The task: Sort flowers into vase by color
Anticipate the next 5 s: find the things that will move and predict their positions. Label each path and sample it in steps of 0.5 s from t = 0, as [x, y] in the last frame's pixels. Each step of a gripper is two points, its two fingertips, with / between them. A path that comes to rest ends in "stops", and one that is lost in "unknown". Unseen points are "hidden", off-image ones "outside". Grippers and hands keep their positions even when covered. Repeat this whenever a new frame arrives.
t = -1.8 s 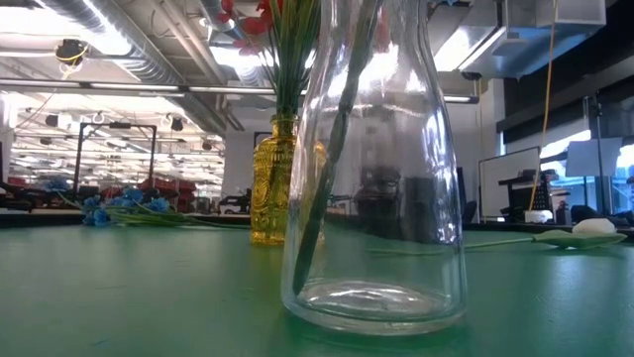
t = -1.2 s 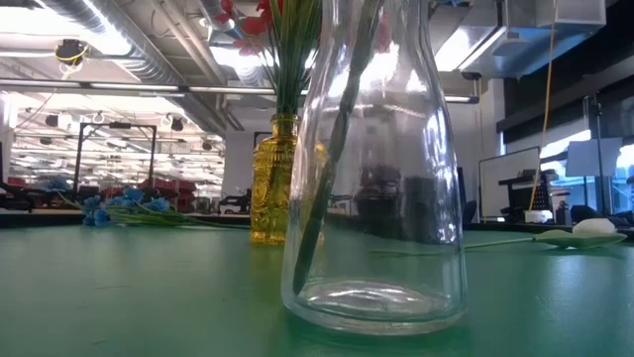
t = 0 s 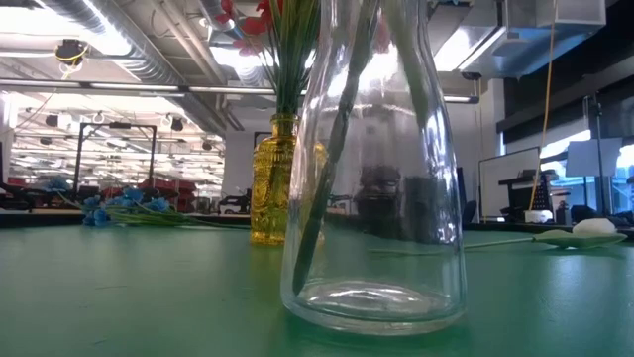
light green flower stem: [408, 58] [404, 141] [396, 147] stops
robot's left gripper: outside outside outside [181, 39]/[185, 29] [175, 127]/[182, 124] [182, 133]/[190, 123] [204, 125]/[210, 110] [223, 95]/[228, 77] [222, 95]/[228, 77] [222, 95]/[228, 76] [220, 93]/[225, 73]
robot's right gripper: outside outside outside outside [476, 6]/[467, 31] [493, 105]/[487, 115] [502, 118]/[493, 130] [466, 103]/[460, 107] [431, 123]/[423, 134] [421, 105]/[412, 118] [417, 109]/[410, 121]

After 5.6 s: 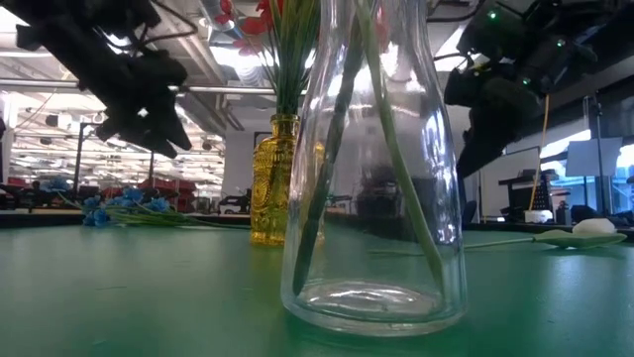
blue flower sprig: [129, 209] [129, 209] [129, 209] [128, 209] [127, 209] [126, 209] [136, 184] [162, 120] [186, 68] [197, 46] [182, 67]
robot's left gripper: [177, 154]/[189, 147] [172, 170]/[186, 164] [189, 190]/[207, 183] [174, 196]/[182, 200] [172, 201]/[172, 208] [190, 207]/[190, 212] [177, 221]/[176, 226] [192, 143]/[192, 143] [232, 22]/[232, 22] [239, 15]/[239, 15] [230, 45]/[230, 45]
robot's right gripper: [451, 171]/[450, 177] [431, 130]/[429, 143] [419, 123]/[417, 134] [421, 125]/[419, 136] [420, 124]/[418, 135] [419, 123]/[417, 134] [419, 123]/[417, 134] [411, 108]/[410, 121] outside outside outside

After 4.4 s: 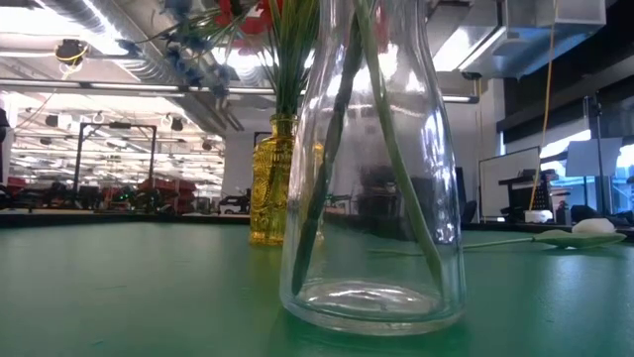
blue flower sprig: [200, 42] [185, 63] [174, 65] [170, 45] [183, 45] [200, 48] [213, 50] [226, 58] [235, 63] [233, 61] [227, 65]
robot's left gripper: [238, 11]/[238, 11] [232, 37]/[232, 37] [226, 56]/[226, 55] [230, 36]/[230, 35] [239, 44]/[239, 43] [249, 40]/[249, 39] [257, 37]/[257, 37] [266, 40]/[266, 40] [279, 57]/[279, 57] [280, 52]/[280, 52] [278, 60]/[280, 54]
robot's right gripper: outside outside outside outside [322, 3]/outside [337, 38]/[335, 21] [326, 57]/[323, 39] [312, 55]/[309, 36] [308, 50]/[306, 30] [310, 60]/[307, 47] [314, 60]/[314, 58]

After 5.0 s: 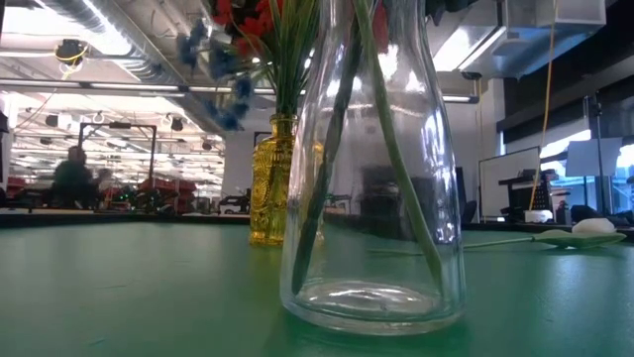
blue flower sprig: [227, 65] [230, 40] [227, 20] [222, 10] hidden hidden hidden hidden hidden hidden hidden
robot's left gripper: [278, 60]/[280, 54] [275, 13]/[280, 2] outside outside outside outside outside outside outside outside outside
robot's right gripper: [314, 60]/[314, 58] [325, 65]/[325, 64] [366, 34]/[366, 34] outside outside outside outside outside outside outside outside

